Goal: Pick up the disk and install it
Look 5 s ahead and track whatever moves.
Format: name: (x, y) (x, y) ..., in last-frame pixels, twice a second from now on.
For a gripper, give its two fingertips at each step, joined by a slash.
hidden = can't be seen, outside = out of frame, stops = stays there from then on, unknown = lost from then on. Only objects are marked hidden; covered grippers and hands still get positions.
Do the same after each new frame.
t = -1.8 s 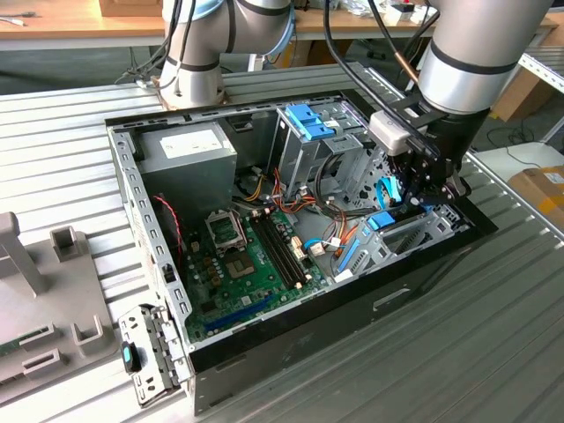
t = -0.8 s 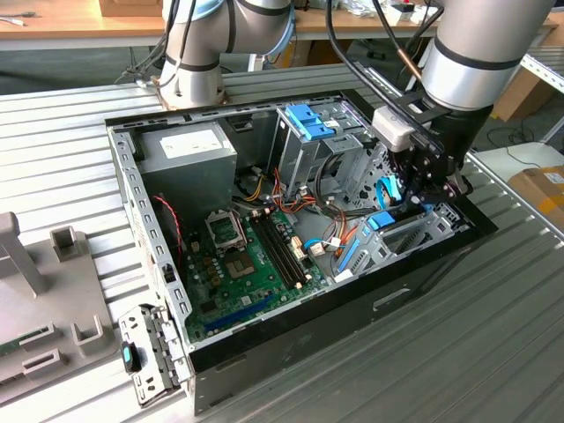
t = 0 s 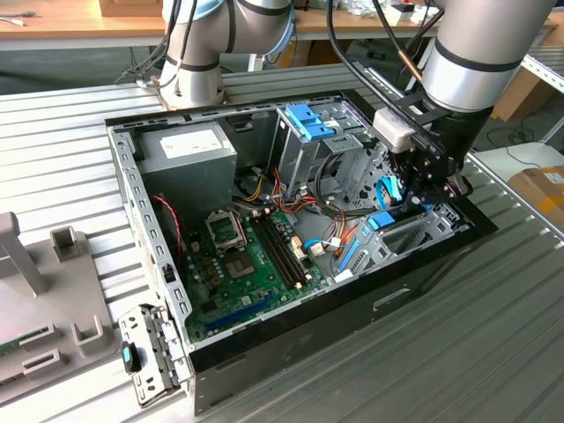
gripper: (407, 201)/(410, 204) (405, 203)/(409, 206) (405, 203)/(408, 207) (405, 204)/(408, 207) (403, 202)/(409, 209) (404, 201)/(410, 208) (408, 194)/(415, 201) (417, 181)/(424, 189) stops

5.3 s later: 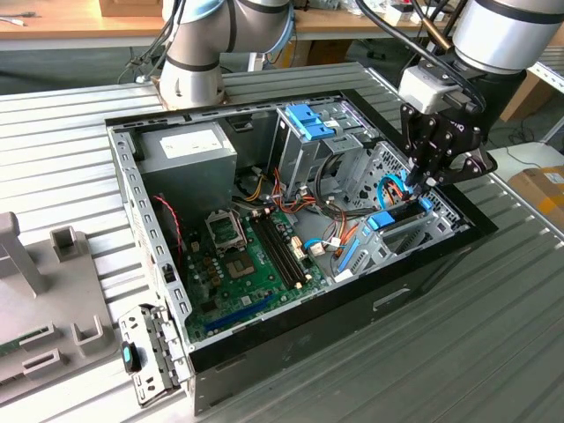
gripper: (416, 182)/(423, 190) (416, 182)/(423, 190) (414, 184)/(422, 191) (412, 187)/(419, 194) (409, 185)/(416, 193) (408, 185)/(415, 192) (407, 186)/(414, 194) (407, 186)/(414, 194) (407, 186)/(414, 194) (409, 188)/(412, 192) (410, 190)/(411, 190)

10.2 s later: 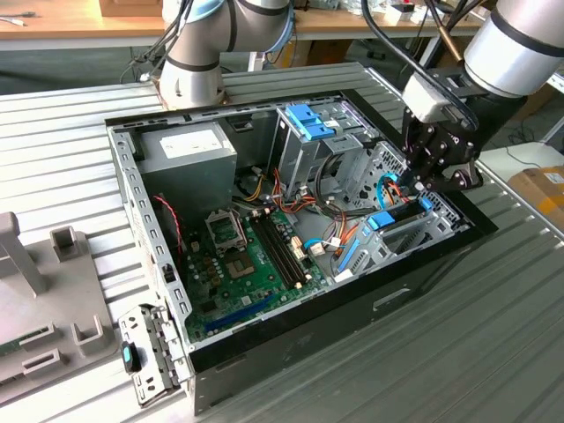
gripper: (408, 186)/(413, 194) (405, 183)/(410, 191) (409, 188)/(415, 196) (410, 189)/(415, 197) (411, 191)/(413, 195) (410, 192)/(413, 195) (410, 191)/(413, 194) (408, 194)/(410, 198) (409, 194)/(412, 197) (409, 196)/(412, 199) (407, 198)/(410, 201)

